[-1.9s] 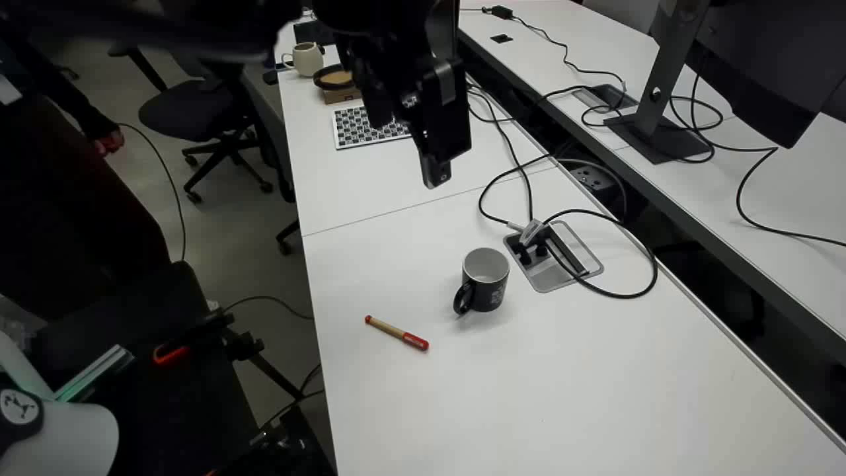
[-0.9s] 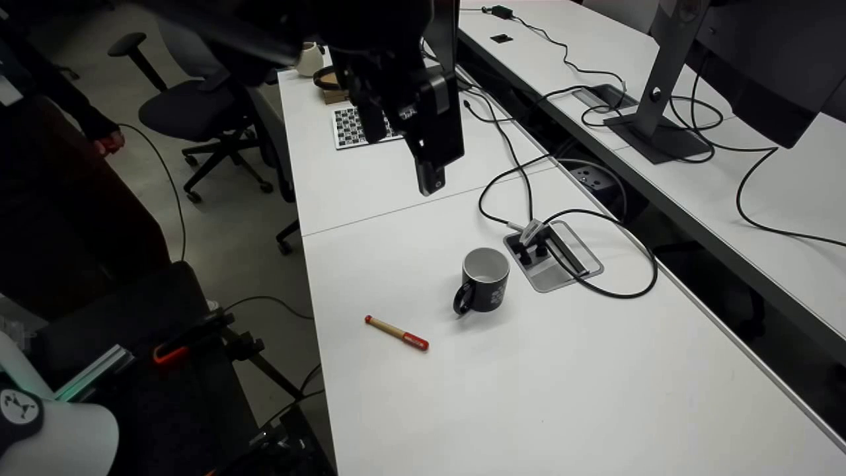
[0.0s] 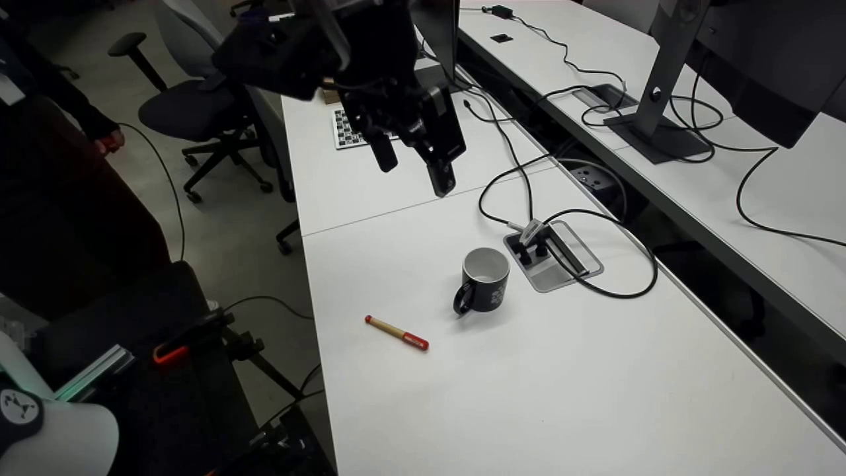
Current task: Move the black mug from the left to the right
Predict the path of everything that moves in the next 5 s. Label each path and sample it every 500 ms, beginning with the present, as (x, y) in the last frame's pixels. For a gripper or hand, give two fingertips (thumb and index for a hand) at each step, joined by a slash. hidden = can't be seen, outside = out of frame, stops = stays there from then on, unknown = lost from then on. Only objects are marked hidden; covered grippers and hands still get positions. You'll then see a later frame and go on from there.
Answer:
bystander's hand: (103, 156)/(115, 149) (99, 153)/(111, 148) (65, 167)/(77, 161) (41, 177)/(54, 171) (51, 171)/(63, 165) (60, 164)/(72, 159) stops
gripper: (448, 192)/(396, 170) (443, 223)/(396, 201) (452, 252)/(403, 227) (464, 265)/(414, 239) (464, 277)/(414, 259) (472, 265)/(425, 249) (492, 283)/(446, 264) (491, 301)/(447, 279) stops

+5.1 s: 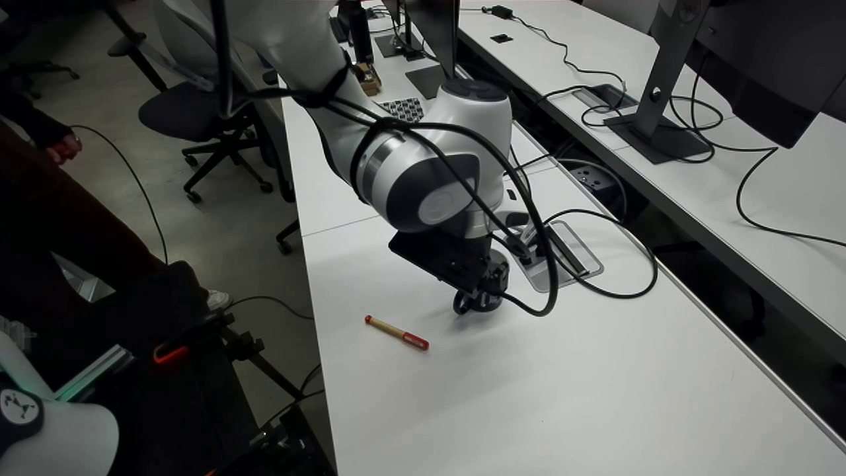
black mug with white interior: (482, 282) (482, 282) (487, 284) (491, 286) (496, 288) (520, 310) (541, 328) (562, 353) (580, 385) (598, 430) hidden
gripper: (485, 302)/(445, 279) (476, 301)/(451, 287) (469, 297)/(461, 292) (469, 298)/(462, 293) (480, 303)/(473, 298) (513, 326)/(506, 319) (522, 338)/(516, 330) (529, 357)/(526, 347) (541, 384)/(539, 373) (556, 436)/(555, 423) outside/(566, 470)

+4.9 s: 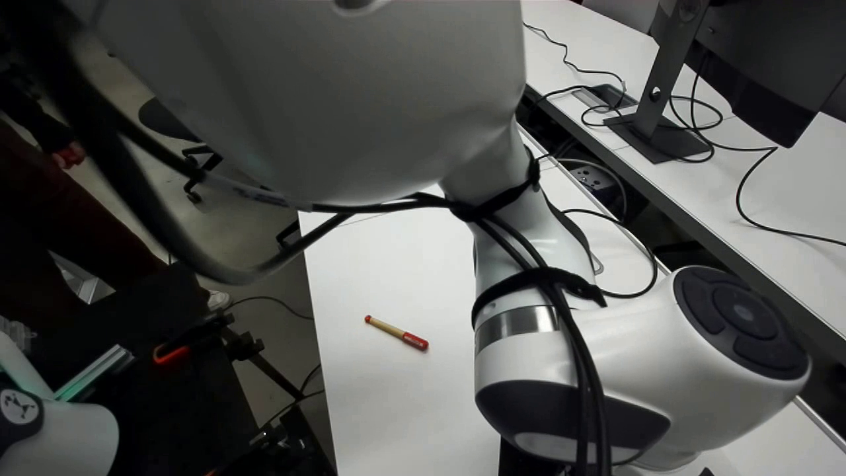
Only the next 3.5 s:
bystander's hand: (65, 167)/(77, 161) outside (74, 164)/(86, 157) (69, 168)/(81, 162) (71, 172)/(83, 166) outside (103, 159)/(115, 153) (115, 152)/(126, 148)
gripper: outside/(565, 466) outside/(562, 473) outside/(555, 455) outside/(590, 425) (637, 425)/(602, 341) (559, 271)/(512, 222) (461, 167)/(415, 144) (466, 173)/(420, 149)

